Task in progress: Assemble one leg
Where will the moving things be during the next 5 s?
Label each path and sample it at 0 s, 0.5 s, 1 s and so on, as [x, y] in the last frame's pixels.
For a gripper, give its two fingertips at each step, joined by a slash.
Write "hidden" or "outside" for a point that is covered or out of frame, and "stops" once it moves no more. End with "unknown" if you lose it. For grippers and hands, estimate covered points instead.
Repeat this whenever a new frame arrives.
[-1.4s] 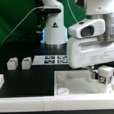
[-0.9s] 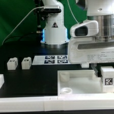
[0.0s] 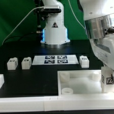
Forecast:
gripper: [112, 76]/outside [109, 75]/outside [102, 76]/outside [99, 78]/outside [104, 77]/outside [103, 77]/[112, 79] [106, 76]/[108, 79] [107, 76]/[106, 80] [107, 74]/[111, 81] [100, 75]/outside [98, 77]/outside

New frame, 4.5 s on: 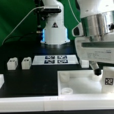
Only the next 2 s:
white table leg with tags: [109, 80] [107, 80] [106, 80] [104, 80] [102, 79]
white square tabletop: [88, 83] [87, 83] [86, 83] [84, 83] [82, 83]
gripper: [100, 75]/outside [98, 77]/outside [100, 77]/[113, 78] [98, 76]/[109, 78] [94, 74]/[113, 77]

